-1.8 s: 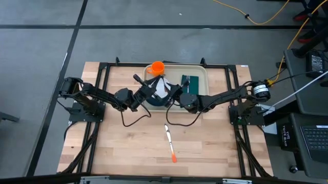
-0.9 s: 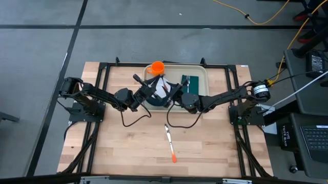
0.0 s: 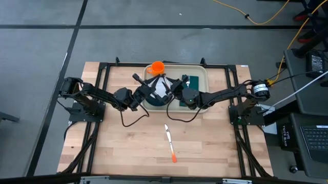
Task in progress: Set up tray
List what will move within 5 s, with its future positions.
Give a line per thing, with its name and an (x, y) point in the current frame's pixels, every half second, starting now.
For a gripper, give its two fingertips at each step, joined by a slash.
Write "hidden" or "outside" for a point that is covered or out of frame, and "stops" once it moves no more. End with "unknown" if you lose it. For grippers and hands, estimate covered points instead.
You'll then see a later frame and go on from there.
spoon with orange handle: (166, 84) (166, 84) (166, 84) (167, 84) (168, 85) (173, 86) (178, 86) (181, 85) (184, 85) stops
robot's left gripper: (160, 75)/(160, 75) (159, 74)/(159, 74) (159, 74)/(159, 74) (159, 77)/(159, 77) (157, 83)/(159, 85) (151, 95)/(153, 98) (152, 108)/(152, 108) (151, 113)/(151, 113) stops
robot's right gripper: (162, 81)/(166, 77) (164, 79)/(166, 77) (165, 79)/(165, 78) (163, 80)/(164, 80) (162, 82)/(162, 81) (168, 84)/(168, 83) (176, 86)/(176, 86) (182, 83)/(182, 83) (184, 85)/(184, 85) (185, 87)/(185, 87) (186, 87)/(186, 87)

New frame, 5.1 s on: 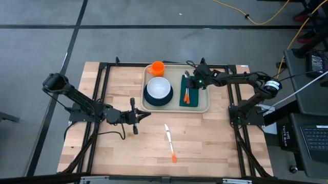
robot's right gripper: (186, 87)/(186, 87) (186, 85)/(186, 85) (184, 88)/(184, 88) (184, 88)/(184, 88) (184, 88)/(184, 88) (184, 88)/(184, 88) (184, 87)/(185, 88) (184, 86)/(186, 86) (189, 79)/(190, 79) (185, 96)/(185, 95) (179, 123)/(179, 123)

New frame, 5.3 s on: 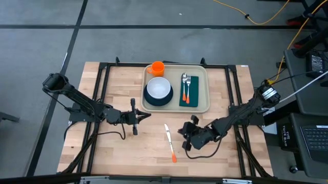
knife with orange handle: (171, 143) (171, 143) (171, 143) (171, 143) (170, 144) (168, 146) (167, 148) stops
robot's left gripper: (151, 115)/(151, 115) (151, 115)/(151, 115) (151, 114)/(151, 115) (151, 114)/(151, 115) (151, 114)/(151, 115) (151, 114)/(151, 115) (152, 119)/(151, 120) (151, 122)/(151, 122) (156, 140)/(156, 140) (153, 149)/(153, 150) (153, 148)/(153, 149)
robot's right gripper: (178, 132)/(178, 131) (179, 146)/(179, 146) (173, 165)/(173, 165) (171, 163)/(171, 163) (175, 160)/(175, 160) (176, 158)/(176, 158) (183, 148)/(183, 148) (186, 136)/(186, 136) (188, 137)/(188, 137) (188, 145)/(188, 145) (186, 149)/(186, 149)

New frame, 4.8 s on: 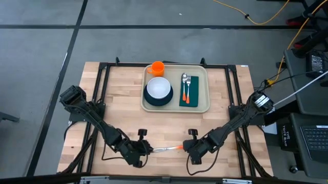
robot's left gripper: (153, 149)/(153, 150) (152, 145)/(152, 149) (151, 148)/(151, 154) (151, 148)/(151, 154) (150, 148)/(151, 154) (149, 147)/(149, 153) (148, 148)/(148, 154) (146, 146)/(146, 152) (148, 143)/(148, 149) (151, 139)/(150, 146) (152, 139)/(151, 146)

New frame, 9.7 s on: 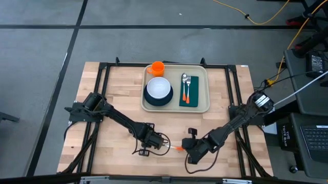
knife with orange handle: (166, 145) (165, 145) (164, 144) (164, 142) (163, 141) (163, 139) stops
robot's right gripper: (182, 148)/(183, 147) (181, 147)/(181, 146) (177, 149)/(177, 148) (173, 147)/(173, 142) (172, 146)/(171, 141) (170, 142)/(170, 138) stops

